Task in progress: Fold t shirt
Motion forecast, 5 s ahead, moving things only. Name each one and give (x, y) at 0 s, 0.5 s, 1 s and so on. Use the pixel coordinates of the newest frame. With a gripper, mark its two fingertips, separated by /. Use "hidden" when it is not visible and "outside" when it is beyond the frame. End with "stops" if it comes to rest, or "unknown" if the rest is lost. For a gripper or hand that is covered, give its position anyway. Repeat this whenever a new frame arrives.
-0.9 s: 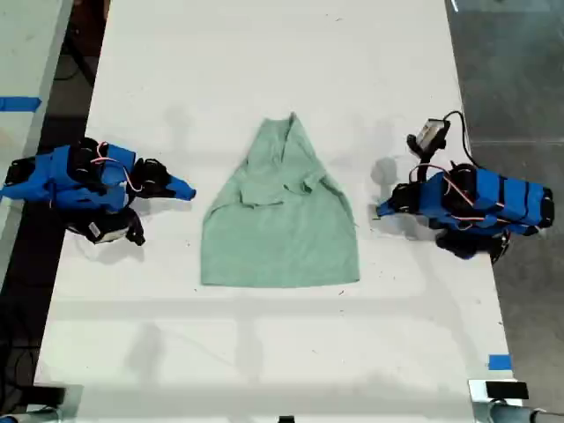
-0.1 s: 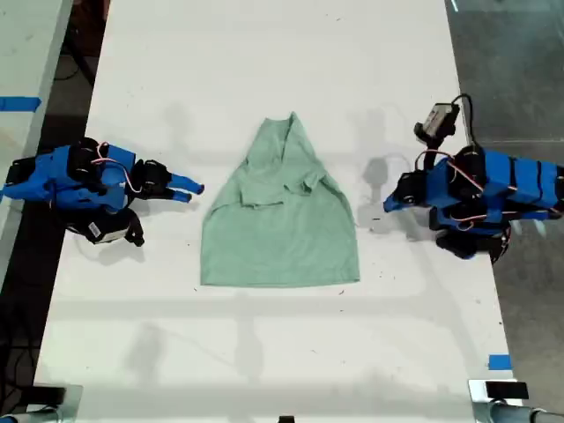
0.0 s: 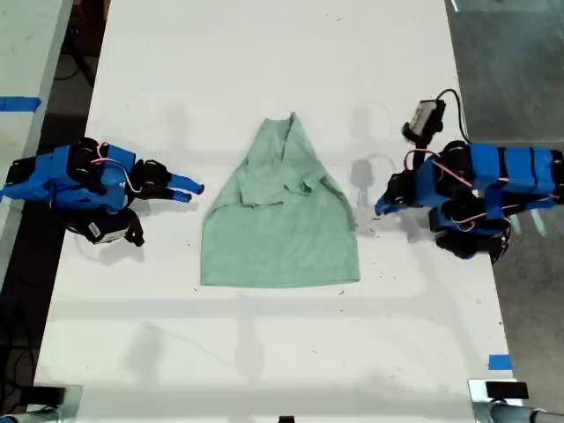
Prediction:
green t-shirt: (280, 217) (280, 217) (284, 218) (293, 221) (287, 222) (276, 221) stops
robot's right gripper: (382, 212)/(378, 211) (359, 229)/(344, 229) (361, 234)/(348, 233) (362, 226)/(360, 226) (329, 227)/(328, 227) (306, 239)/(287, 245) (325, 222)/(302, 227) (372, 223)/(369, 223) (379, 229)/(377, 229) stops

